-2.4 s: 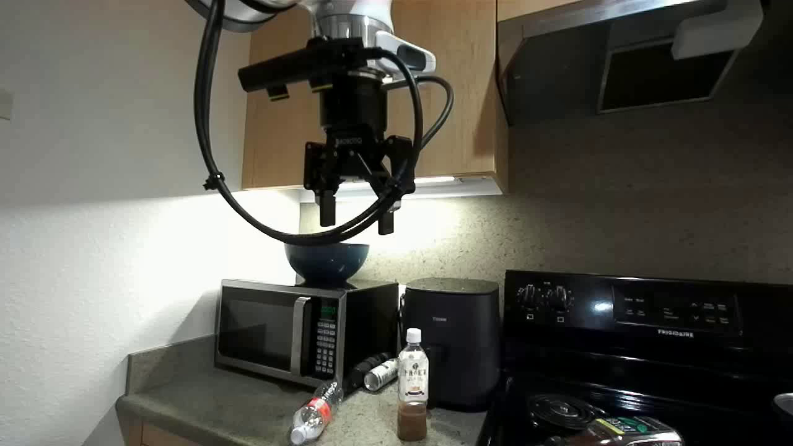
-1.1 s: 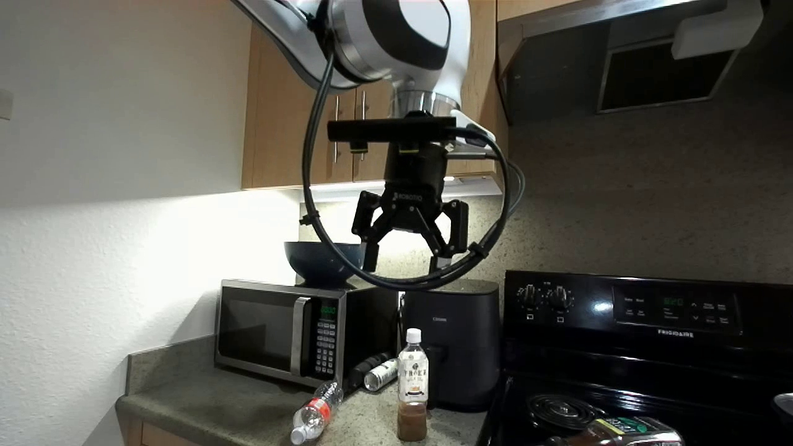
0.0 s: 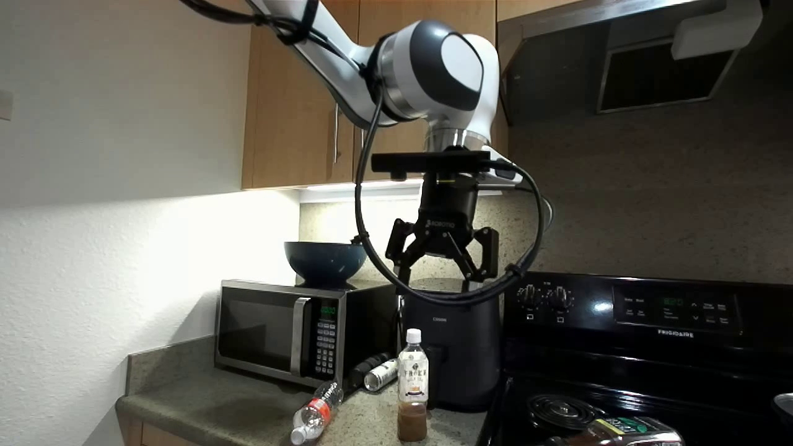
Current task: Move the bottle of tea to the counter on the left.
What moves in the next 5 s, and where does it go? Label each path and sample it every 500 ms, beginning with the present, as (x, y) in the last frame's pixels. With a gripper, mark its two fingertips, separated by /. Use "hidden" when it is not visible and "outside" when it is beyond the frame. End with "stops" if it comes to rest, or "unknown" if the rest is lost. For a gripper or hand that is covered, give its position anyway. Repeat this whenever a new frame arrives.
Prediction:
Pure Leaf tea bottle: (618, 439) (618, 439) (618, 439) (618, 439) (618, 439) (618, 439) (618, 439) (618, 439) (618, 439) (617, 439) (589, 427)
gripper: (463, 310)/(404, 296) (505, 334)/(445, 320) (514, 336)/(454, 323) (550, 374)/(487, 358) (581, 410)/(515, 389) (561, 410)/(502, 386) (563, 431)/(514, 405) outside/(542, 425) outside outside (552, 431)/(529, 418)

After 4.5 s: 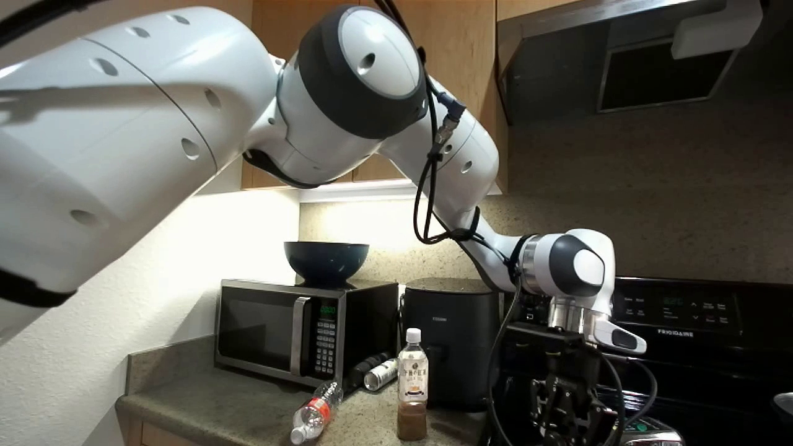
Pure Leaf tea bottle: (618, 440) (592, 428) (537, 404) (517, 403) (499, 400) (495, 395) (487, 391) (474, 388) (459, 391) (443, 398) (439, 403)
gripper: outside (556, 436)/(533, 423) (512, 391)/(490, 379) (504, 393)/(481, 382) (482, 376)/(458, 370) (482, 369)/(457, 365) (490, 365)/(465, 363) (481, 345)/(458, 344) (451, 329)/(429, 330) (446, 344)/(423, 344) (445, 361)/(423, 357)

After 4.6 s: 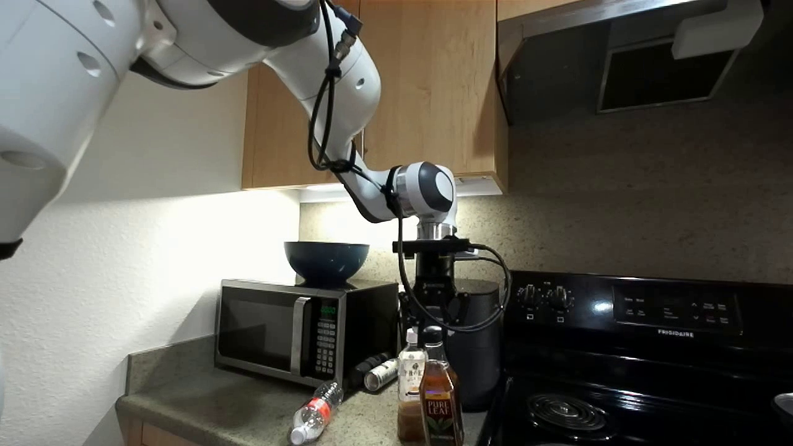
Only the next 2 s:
gripper: (446, 350)/(424, 349) (445, 363)/(423, 359) (449, 365)/(427, 361) (460, 360)/(424, 356) (471, 345)/(425, 341)

